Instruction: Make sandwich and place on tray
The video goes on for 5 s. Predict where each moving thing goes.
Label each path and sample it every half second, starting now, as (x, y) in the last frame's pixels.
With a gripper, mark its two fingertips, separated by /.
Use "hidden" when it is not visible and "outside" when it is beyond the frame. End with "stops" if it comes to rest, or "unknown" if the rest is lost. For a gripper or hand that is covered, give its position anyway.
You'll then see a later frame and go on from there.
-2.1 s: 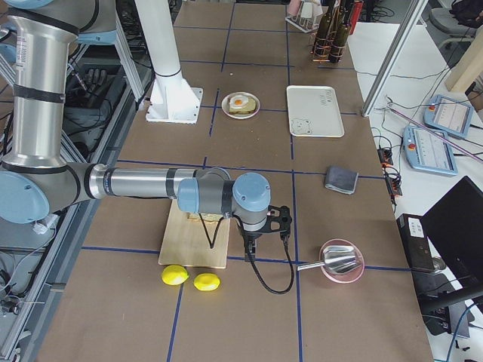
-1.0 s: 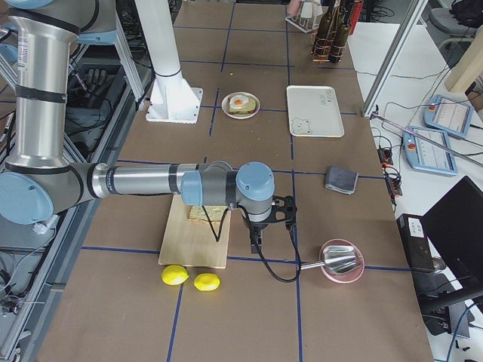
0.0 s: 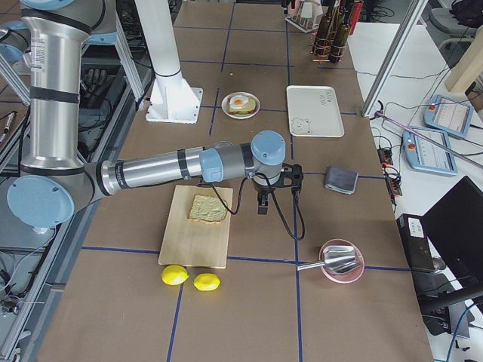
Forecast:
slice of bread: (208, 209) (208, 209) (208, 209) (208, 209) (208, 209) (208, 209) (208, 209) (207, 209) (211, 198) (216, 183) (228, 153)
robot's left gripper: (292, 11)/(286, 16) (286, 25)/(282, 29) (282, 34)/(278, 36) (282, 36)/(279, 39) (282, 37)/(279, 40) (282, 37)/(279, 40) (282, 37)/(279, 40) (282, 36)/(279, 39) (282, 36)/(279, 39) (282, 37)/(279, 40) (281, 44)/(279, 47)
robot's right gripper: (264, 185)/(262, 209) (249, 188)/(246, 211) (227, 197)/(223, 219) (215, 205)/(210, 226) (207, 211)/(203, 231) (206, 213)/(203, 227) (205, 213)/(203, 226) (203, 217)/(202, 221) (205, 212)/(204, 215) (215, 194)/(215, 196) (237, 159)/(237, 161)

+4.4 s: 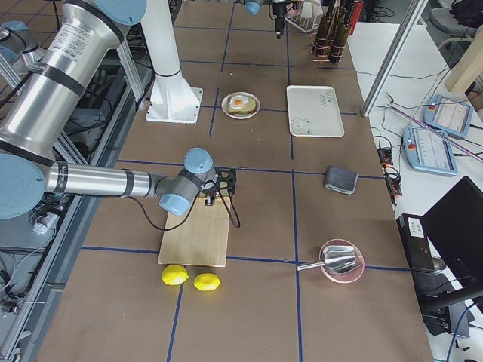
slice of bread: (214, 188) (226, 158) (238, 128) (250, 98) (248, 99) (245, 101) stops
robot's left gripper: (282, 37)/(279, 40) (281, 43)/(279, 46) (279, 48)/(278, 51) (278, 49)/(277, 52) (278, 49)/(278, 52) (277, 52)/(276, 55) (265, 69)/(265, 72) (250, 83)/(250, 87) (242, 92)/(242, 95) (242, 94)/(242, 95) (240, 95)/(240, 97)
robot's right gripper: (213, 198)/(212, 201) (233, 166)/(233, 167) (253, 126)/(253, 128) (248, 101)/(248, 102) (242, 102)/(242, 104) (242, 101)/(241, 108) (254, 95)/(251, 110) (263, 101)/(261, 116) (268, 104)/(267, 119) stops

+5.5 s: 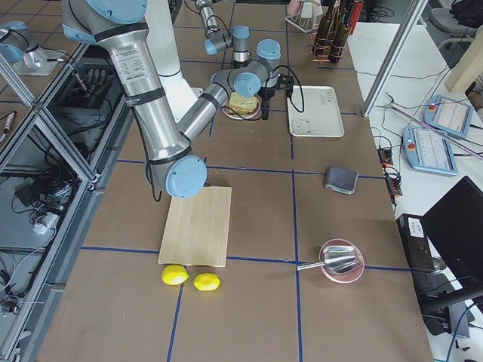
slice of bread: (243, 101) (246, 98) (267, 93) (289, 88) (304, 93) (318, 100) (316, 104) stops
white plate with toast and fried egg: (241, 106) (244, 103) (264, 98) (286, 93) (301, 99) (315, 106) stops
robot's left gripper: (241, 96)/(240, 96) (243, 92)/(243, 93) (255, 83)/(255, 83) (277, 85)/(277, 86) (299, 92)/(299, 93) (300, 98)/(301, 98) (295, 97)/(302, 98) (289, 77)/(298, 79) (291, 47)/(293, 53) (293, 23)/(292, 32) (290, 0)/(285, 10)
robot's right gripper: (266, 103)/(265, 119) (270, 114)/(270, 130) (279, 140)/(284, 156) (286, 166)/(294, 184) (278, 192)/(285, 215) (277, 194)/(283, 217) (278, 194)/(284, 218) (278, 196)/(284, 220) (276, 205)/(281, 230) (273, 220)/(274, 247) (272, 222)/(273, 250)

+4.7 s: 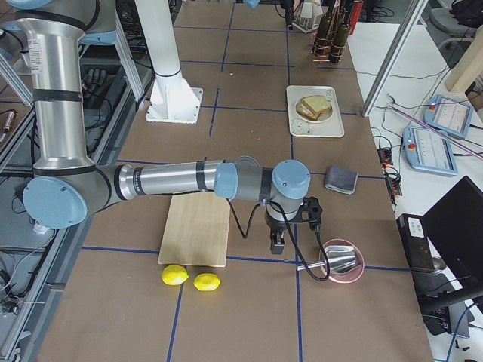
robot's left gripper: (292, 15)/(290, 24) outside/(282, 1) outside outside outside stops

